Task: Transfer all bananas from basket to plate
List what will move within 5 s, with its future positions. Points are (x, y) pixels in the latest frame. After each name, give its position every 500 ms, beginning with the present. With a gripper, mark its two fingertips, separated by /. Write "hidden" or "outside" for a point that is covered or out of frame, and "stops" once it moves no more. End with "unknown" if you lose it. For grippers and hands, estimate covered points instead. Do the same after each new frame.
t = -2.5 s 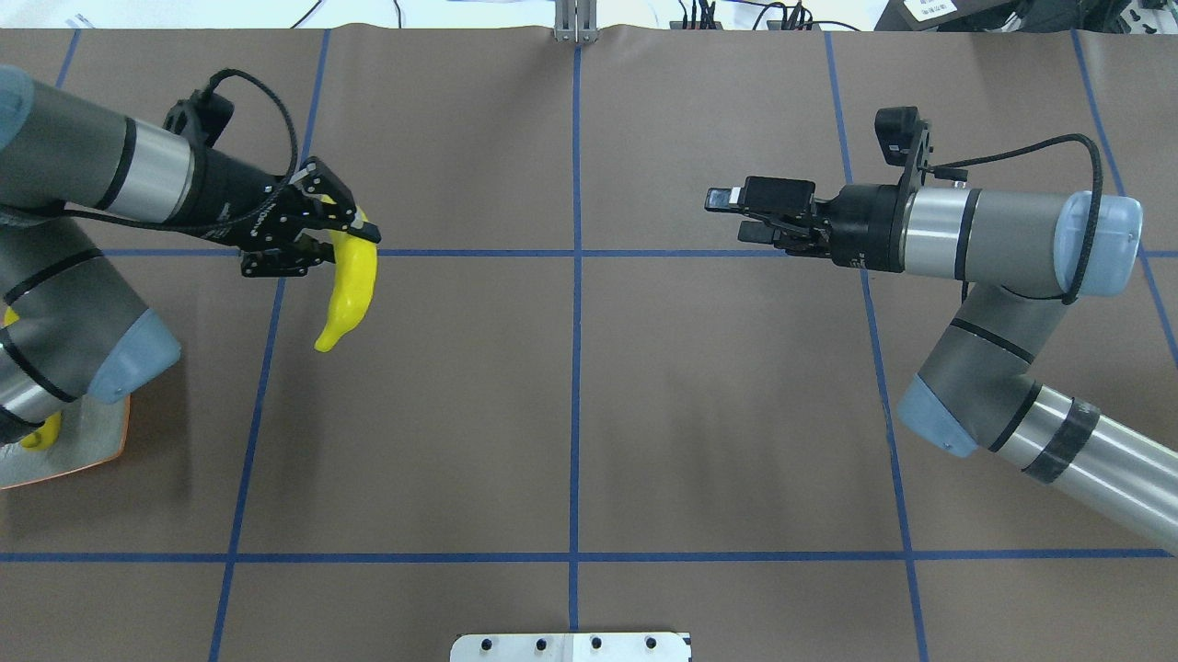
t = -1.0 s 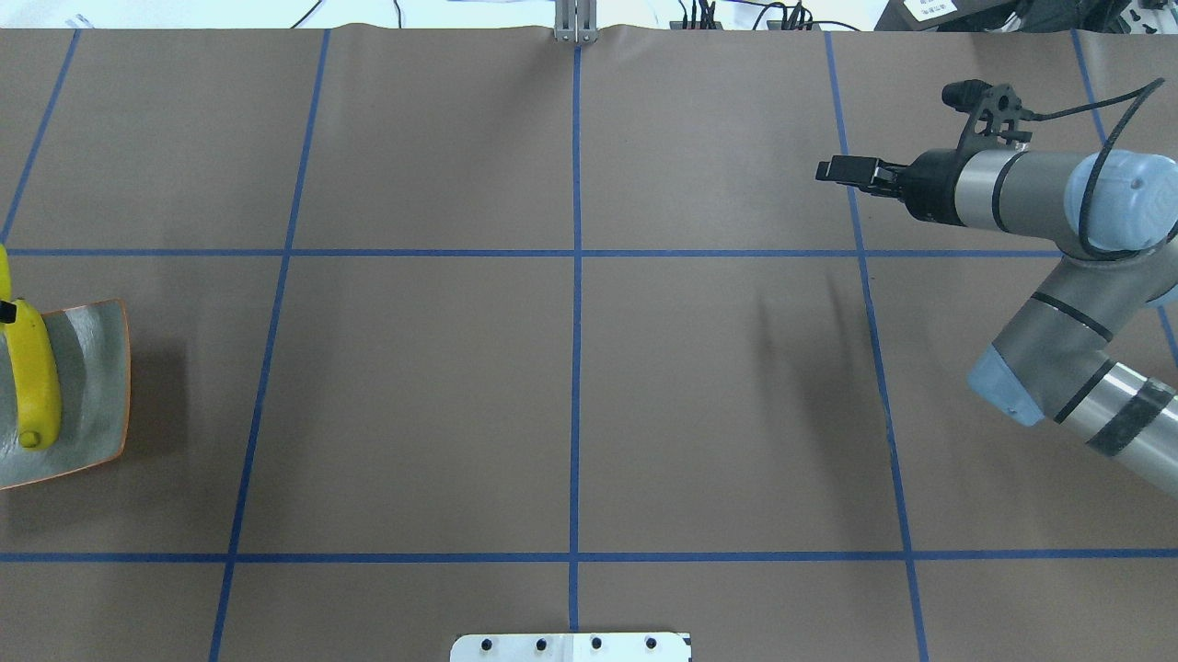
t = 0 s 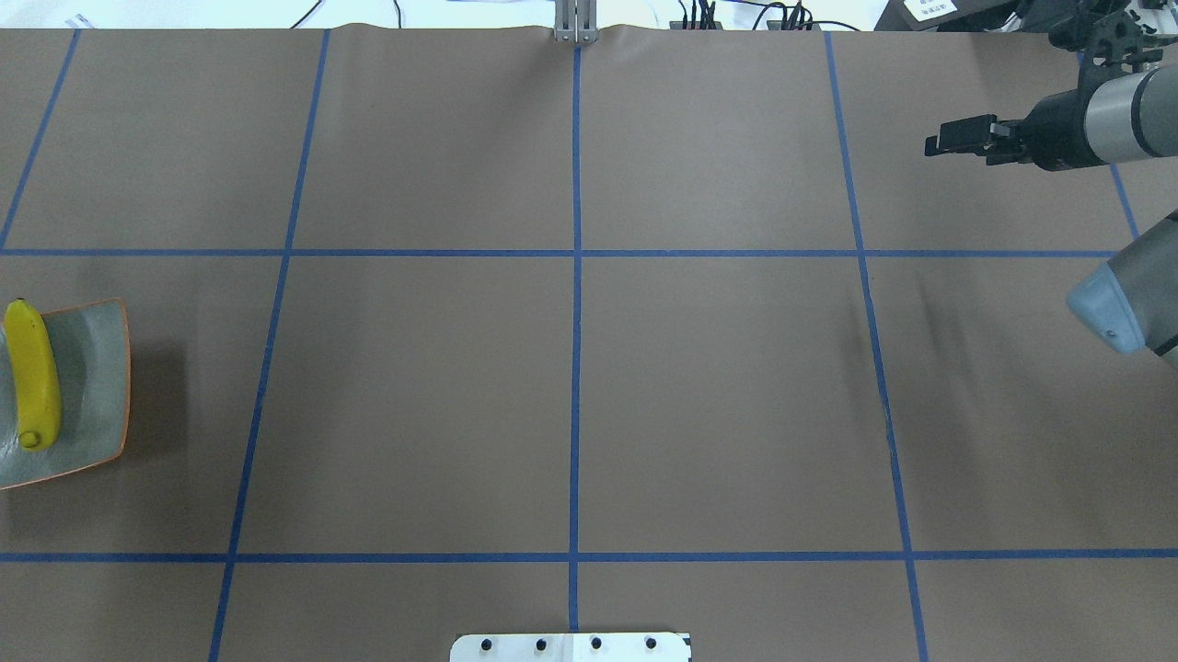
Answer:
robot's left gripper: outside outside outside outside outside/(14, 377) outside/(31, 362) outside/(66, 324) (33, 304)/(116, 288) (47, 293)/(130, 277) stops
robot's right gripper: (926, 150)/(982, 158) (937, 160)/(994, 168) (940, 163)/(997, 172) (940, 163)/(997, 171) (939, 160)/(996, 169) (945, 162)/(1002, 171) (1029, 171)/(1088, 181) outside outside outside outside

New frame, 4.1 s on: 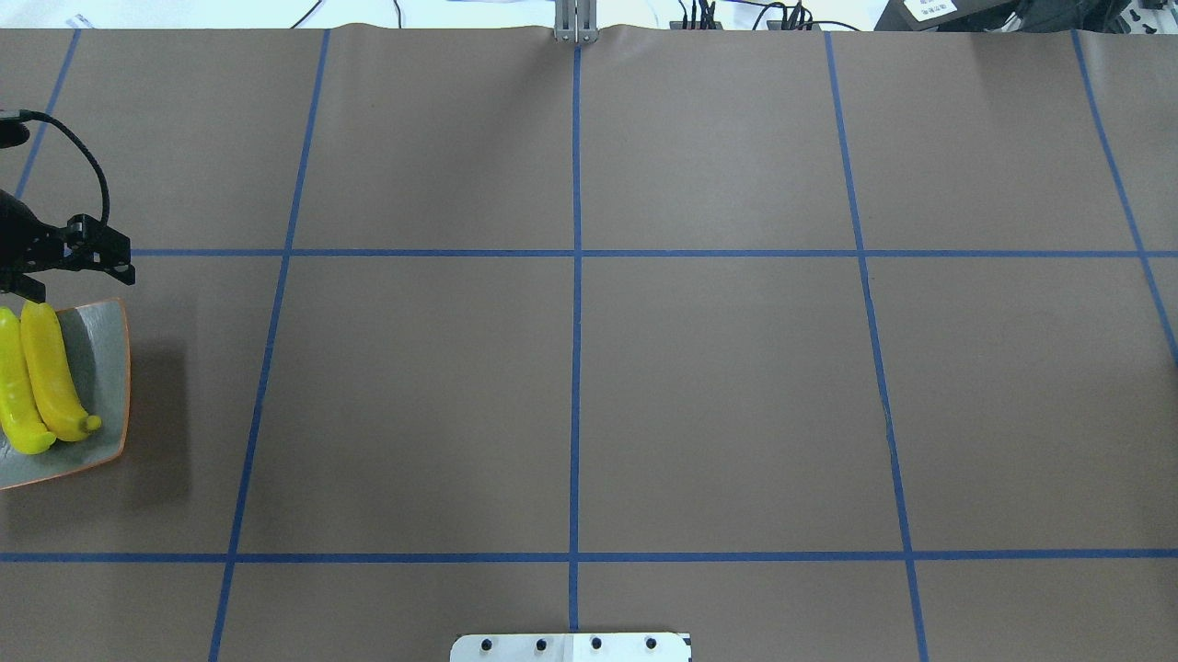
robot's left gripper: (48, 293)/(130, 277) (50, 293)/(133, 277) (50, 293)/(133, 277) (51, 294)/(133, 277) (54, 293)/(136, 274) (55, 292)/(137, 273) (56, 292)/(138, 271) (66, 288)/(146, 265) (84, 281)/(162, 256) (159, 231)/(232, 206) (233, 204)/(301, 180)
robot's right gripper: outside outside outside outside outside outside outside outside outside outside (1028, 177)/(1058, 184)

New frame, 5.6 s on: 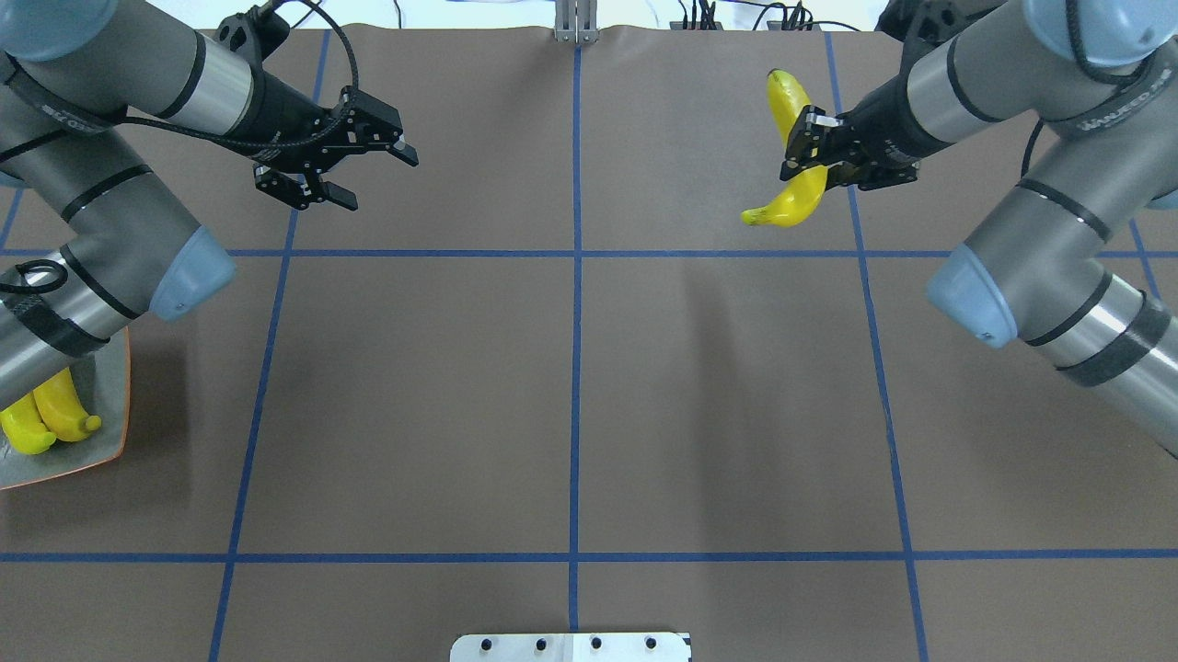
curved yellow banana: (795, 156) (691, 187) (646, 208) (608, 215) (587, 223) (578, 226) (574, 219) (565, 222) (507, 241) (325, 258) (183, 272)
robot's left gripper: (356, 201)/(412, 162) (423, 200)/(474, 155) (475, 197)/(521, 150) (523, 206)/(568, 157) (548, 212)/(593, 162) (554, 210)/(598, 161) (573, 205)/(600, 174) (577, 205)/(598, 182) (521, 228)/(540, 206) (330, 227)/(347, 205) (190, 265)/(209, 245)
robot's right gripper: (782, 176)/(811, 187) (675, 210)/(703, 222) (636, 233)/(664, 244) (598, 238)/(628, 249) (572, 243)/(602, 256) (566, 244)/(597, 258) (562, 242)/(593, 256) (553, 235)/(600, 255) (599, 193)/(662, 226) (688, 161)/(744, 197) (735, 159)/(788, 195)

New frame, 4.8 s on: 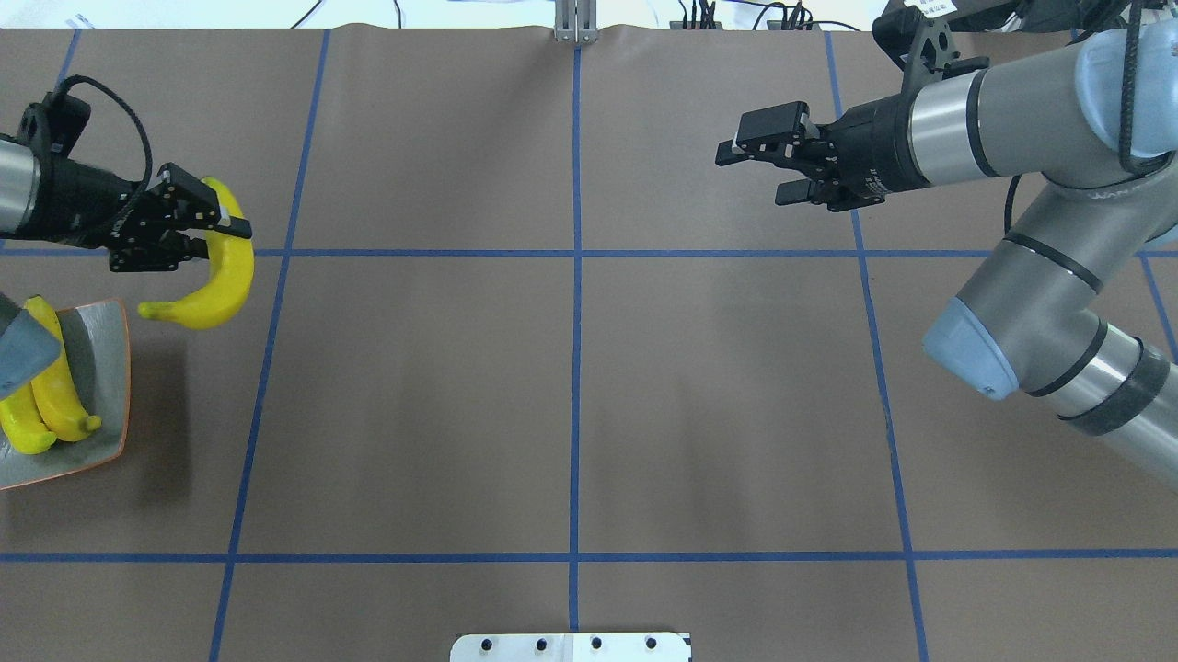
curved yellow banana: (217, 263) (143, 288) (94, 332) (75, 346) (60, 357) (66, 353) (69, 357) (68, 370) stops
robot's left gripper: (239, 250)/(256, 229) (146, 282)/(167, 262) (99, 323)/(123, 302) (78, 334)/(108, 318) (52, 343)/(85, 329) (64, 337)/(96, 322) (63, 338)/(95, 323) (33, 343)/(106, 311) (40, 330)/(113, 300) (66, 315)/(139, 291) (80, 308)/(152, 285)
robot's right gripper: (718, 159)/(773, 195) (747, 163)/(800, 198) (759, 170)/(813, 201) (762, 169)/(816, 200) (762, 169)/(816, 200) (764, 168)/(817, 199) (764, 168)/(817, 199) (763, 167)/(816, 198) (806, 180)/(860, 209) (998, 200)/(1055, 220) outside

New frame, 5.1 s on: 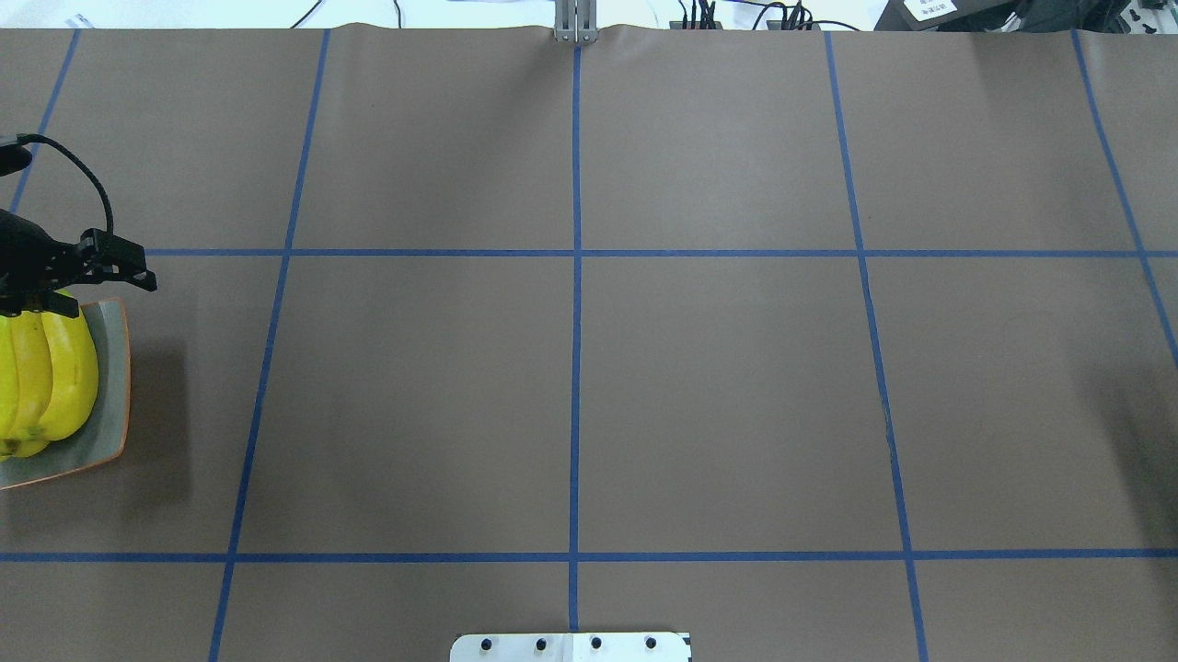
robot's left gripper: (81, 308)/(153, 284) (96, 300)/(166, 274) (101, 299)/(171, 271) stops

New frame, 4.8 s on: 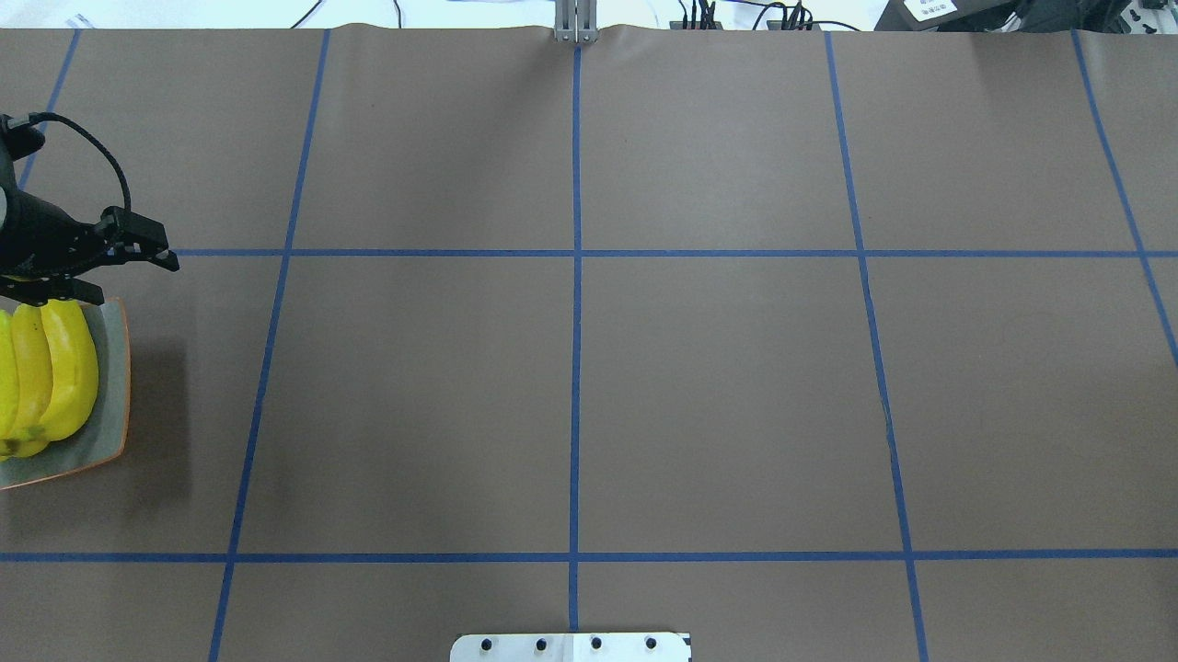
straight yellow banana: hidden hidden hidden hidden (1150, 171) (928, 153) (713, 185) (643, 204) (575, 223) (524, 239) (520, 246)
robot's left gripper: (105, 294)/(175, 264) (107, 295)/(176, 264) (109, 294)/(177, 263) (129, 280)/(196, 248) (181, 243)/(245, 209) (244, 197)/(306, 161) (315, 169)/(364, 122) (377, 166)/(421, 111) (419, 185)/(458, 129) (445, 201)/(477, 143) (472, 227)/(500, 172)
robot's right gripper: outside outside outside outside (1164, 180)/outside (911, 144)/(937, 159) (693, 178)/(720, 194) (574, 230)/(605, 244) (519, 239)/(552, 252) (505, 238)/(537, 253) (500, 245)/(531, 260)

